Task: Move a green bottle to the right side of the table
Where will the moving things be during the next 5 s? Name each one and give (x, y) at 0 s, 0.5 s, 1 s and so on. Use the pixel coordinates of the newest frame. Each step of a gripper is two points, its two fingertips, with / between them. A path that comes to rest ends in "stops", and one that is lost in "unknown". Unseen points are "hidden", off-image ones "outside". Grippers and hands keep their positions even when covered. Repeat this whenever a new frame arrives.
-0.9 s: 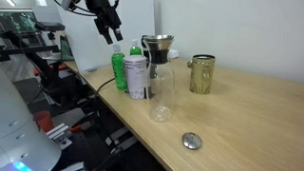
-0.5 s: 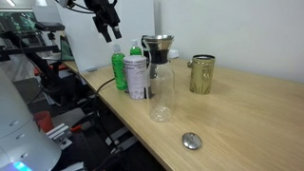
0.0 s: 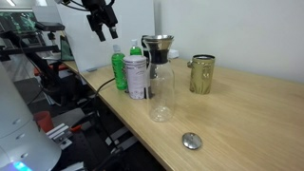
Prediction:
green tea bottle: (120, 69) (120, 69) (120, 69) (120, 69) (119, 69) (120, 66) (128, 53) (151, 25) (181, 5) (213, 7) (223, 37)
black robot gripper: (103, 40)/(115, 38) (108, 47)/(122, 46) (112, 50)/(123, 49) (115, 53)/(124, 53) (115, 51)/(123, 51) (116, 48)/(124, 48) (121, 39)/(128, 39) outside outside outside outside

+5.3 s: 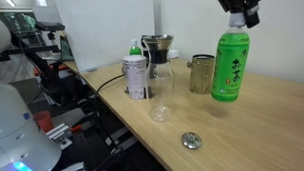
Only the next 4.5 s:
green tea bottle: (230, 62) (220, 82) (218, 84) (216, 84) (213, 87) (198, 85) (186, 79) stops
black robot gripper: (238, 22)/(252, 25) (227, 50)/(238, 54) (224, 53)/(235, 56) (222, 54)/(233, 58) (218, 58)/(228, 63) (209, 65)/(220, 71) (201, 67)/(215, 74) (201, 54)/(219, 62) (198, 37)/(216, 41) (190, 19)/(208, 20)

